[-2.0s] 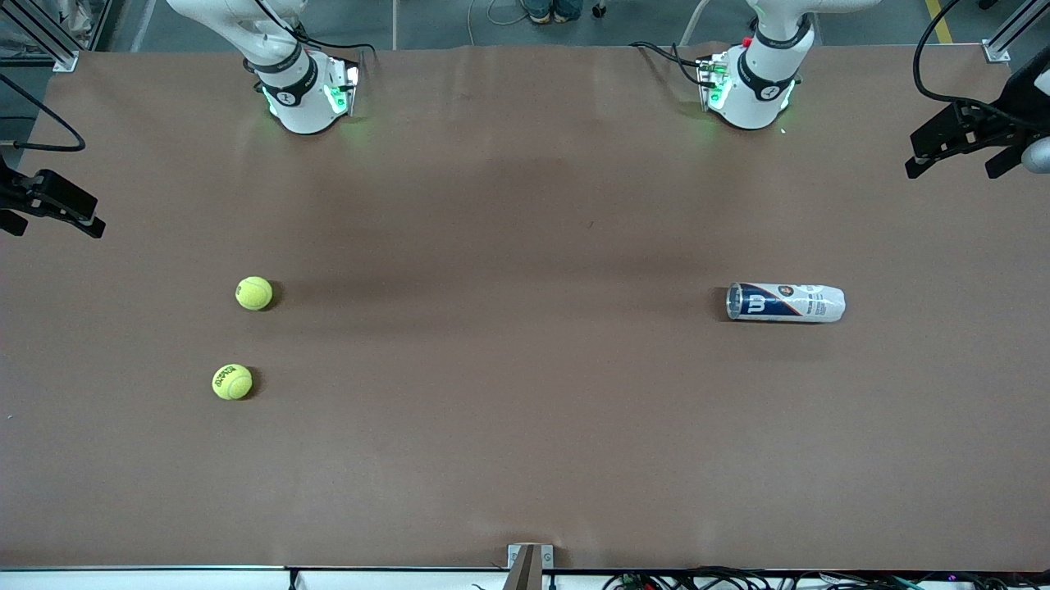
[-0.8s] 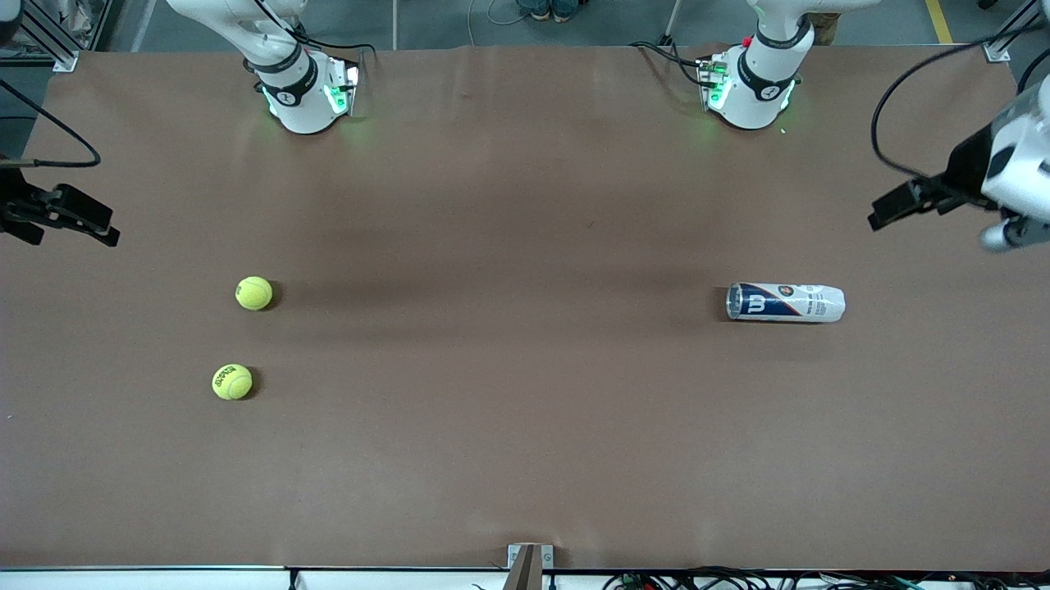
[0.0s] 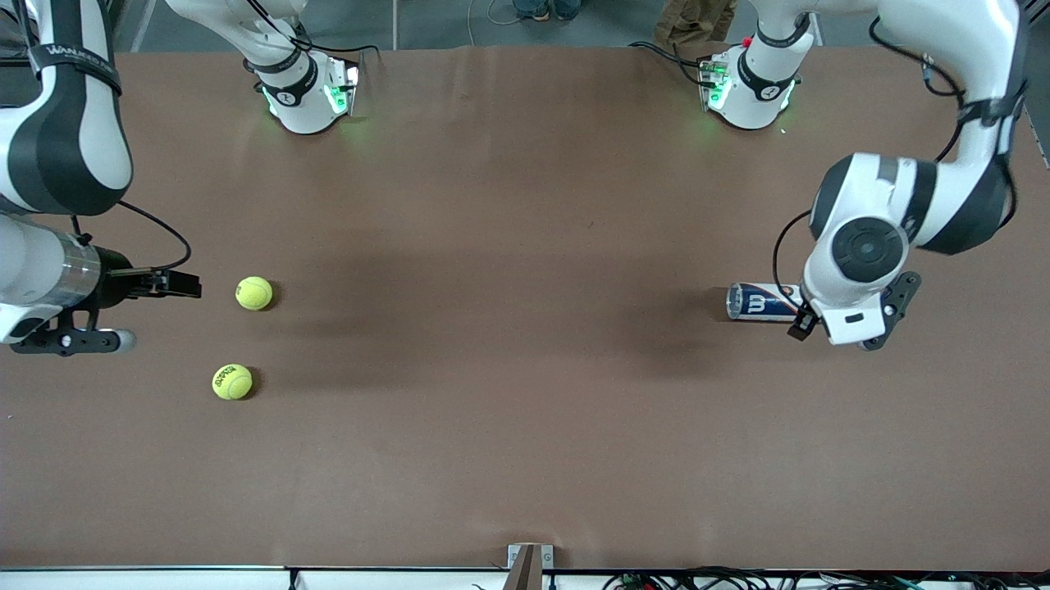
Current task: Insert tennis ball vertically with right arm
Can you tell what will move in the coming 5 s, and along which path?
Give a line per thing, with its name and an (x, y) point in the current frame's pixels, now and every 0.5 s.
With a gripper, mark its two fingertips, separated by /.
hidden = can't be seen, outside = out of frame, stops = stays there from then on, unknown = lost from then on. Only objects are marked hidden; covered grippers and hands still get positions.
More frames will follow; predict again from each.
white and blue tennis ball can: (786, 303) (786, 303) (786, 303) (786, 303) (786, 303) (786, 303) (786, 303) (784, 304) (773, 308) (710, 307) (629, 304)
robot's left gripper: (800, 325)/(825, 281) (805, 343)/(811, 298) (806, 327)/(806, 283) (799, 320)/(798, 277) (796, 320)/(796, 278) (791, 322)/(794, 281) (792, 319)/(794, 285) (792, 318)/(794, 286) (786, 324)/(788, 292) (730, 332)/(732, 299) (643, 339)/(646, 304)
robot's right gripper: (137, 291)/(196, 291) (142, 301)/(201, 299) (130, 319)/(190, 318) (140, 326)/(198, 325) (145, 343)/(199, 345) (178, 363)/(225, 366) (193, 374)/(238, 377) (198, 374)/(242, 378) (205, 374)/(248, 377) stops

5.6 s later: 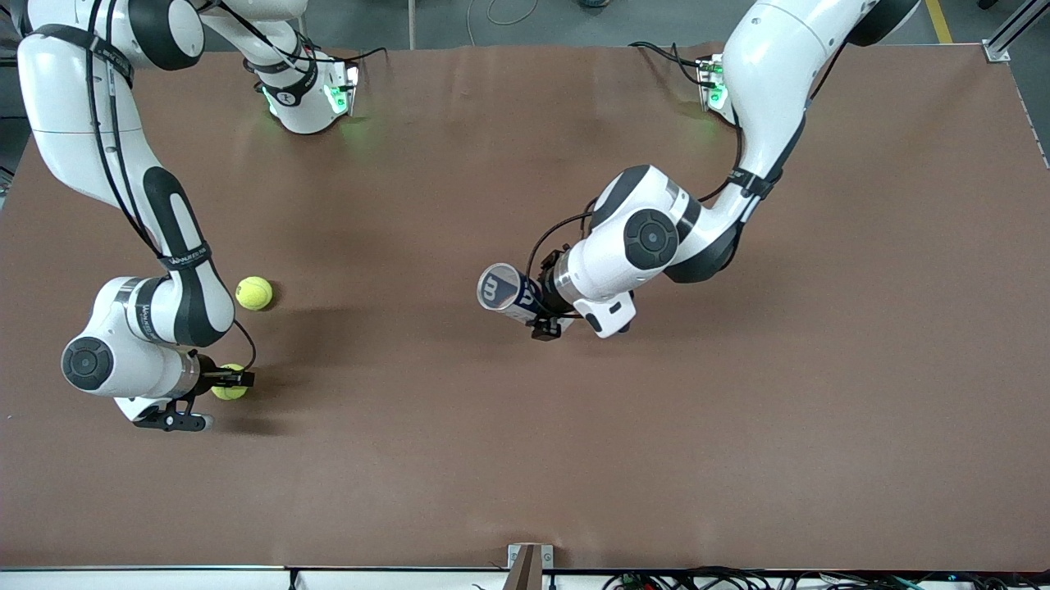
yellow tennis ball: (230, 382) (234, 378) (266, 326) (337, 270) (402, 251) (417, 268) (429, 282) (436, 285) (441, 284) (444, 287) (455, 298)
white and blue tennis ball can: (523, 300) (488, 300) (464, 295) (452, 291) stops
robot's left gripper: (528, 325)/(532, 290) (494, 332)/(498, 298) (468, 322)/(471, 288) (459, 320)/(461, 287) (454, 316)/(457, 283) stops
robot's right gripper: (217, 378)/(246, 380) (220, 378)/(250, 379) (228, 331)/(264, 331) (333, 251)/(370, 256) (395, 237)/(430, 246) (407, 260)/(441, 270) (416, 270)/(450, 280) (402, 271)/(451, 284) (279, 280)/(332, 290) (189, 302)/(238, 306) (208, 305)/(253, 306)

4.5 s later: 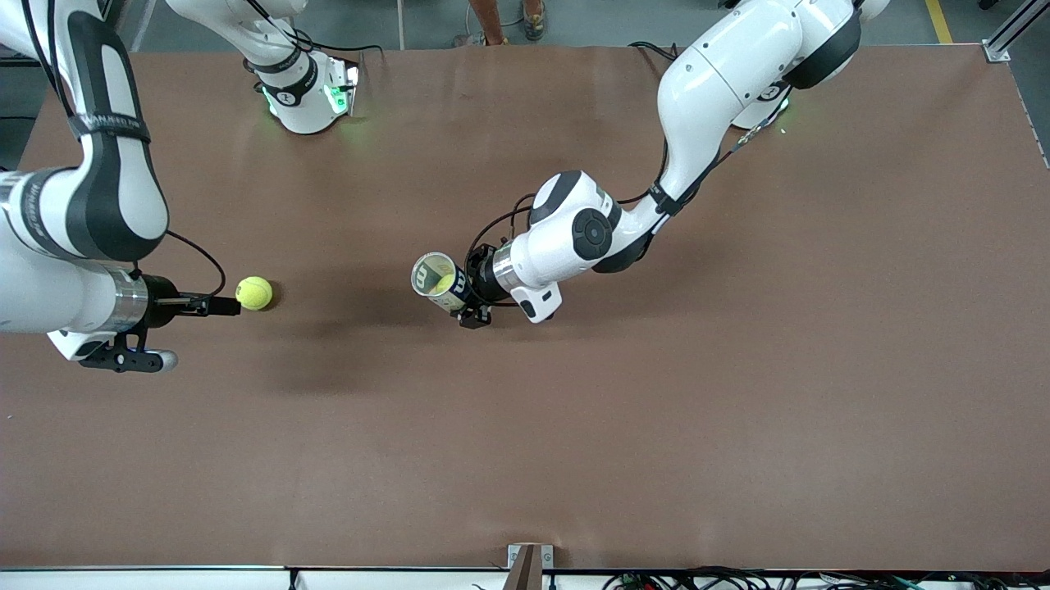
yellow tennis ball: (253, 293) (253, 293) (253, 293) (253, 293) (254, 290) (259, 280) (264, 269) (353, 246) (411, 247) (424, 266) (430, 278)
robot's right gripper: (188, 304)/(236, 307) (210, 305)/(255, 305) (219, 292)/(262, 294) (226, 289)/(267, 290) (234, 288)/(272, 289) (242, 289)/(270, 289) (244, 267)/(278, 267) (345, 232)/(380, 239) (404, 239)/(437, 250) (412, 253)/(444, 265) (417, 264)/(449, 276)

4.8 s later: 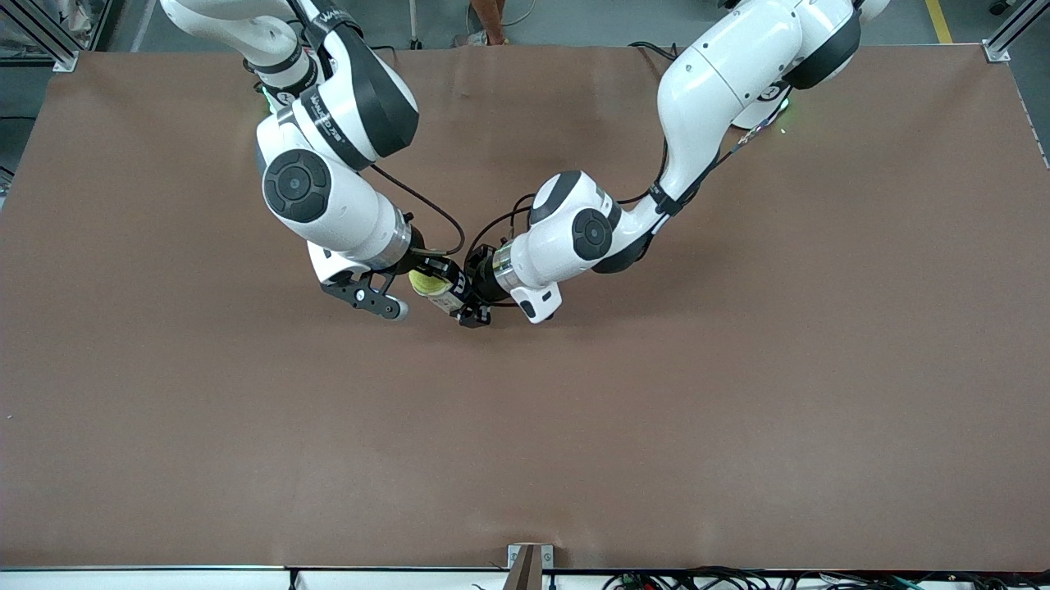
yellow tennis ball: (428, 277) (435, 280) (441, 283) (455, 295) (477, 308) (466, 293) (473, 287) (474, 284) stops
white and blue tennis ball can: (446, 287) (446, 287) (446, 287) (460, 298) (480, 309) (468, 295) (473, 287) (474, 284) stops
robot's left gripper: (451, 314)/(455, 281) (451, 315)/(454, 281) (451, 315)/(454, 282) (472, 323)/(474, 289) (487, 337)/(489, 303) (468, 321)/(470, 288) (472, 313)/(473, 281) (473, 310)/(474, 277) (472, 308)/(473, 276) (470, 304)/(472, 273) (470, 307)/(472, 266)
robot's right gripper: (416, 263)/(448, 275) (406, 261)/(450, 278) (326, 224)/(377, 244) (157, 171)/(211, 182) (67, 164)/(127, 169) (14, 182)/(84, 187) (24, 226)/(93, 230) (34, 227)/(104, 230) stops

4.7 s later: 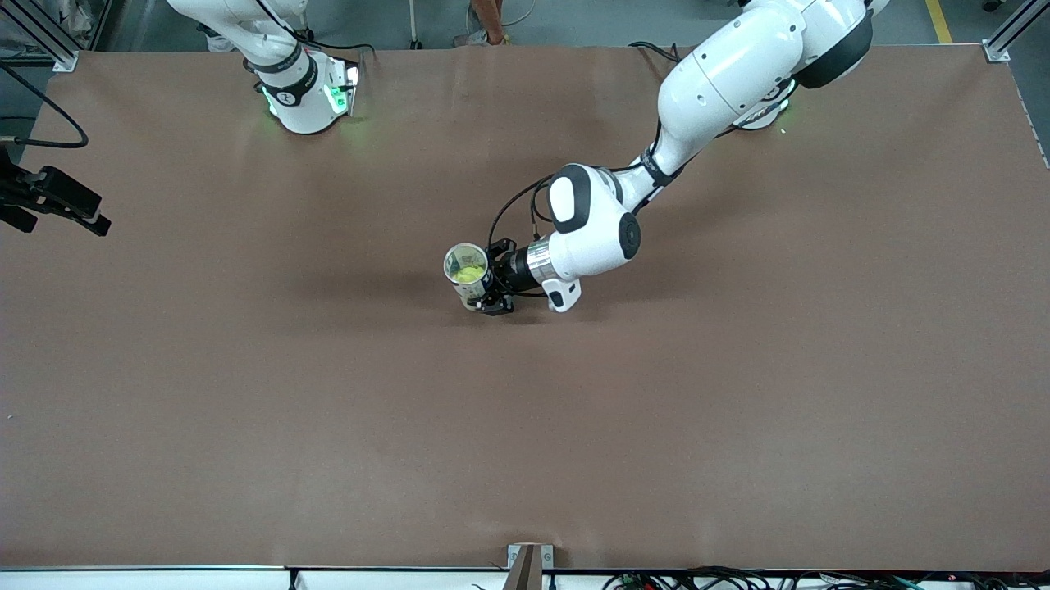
robot's left gripper: (468, 304)/(470, 272) (471, 308)/(473, 267) (489, 308)/(491, 268) (514, 316)/(515, 276) (583, 337)/(592, 296) (723, 370)/(744, 331) (781, 370)/(817, 340) (858, 311)/(914, 297) (847, 287)/(912, 285) (866, 242)/(934, 240) (868, 201)/(937, 199)

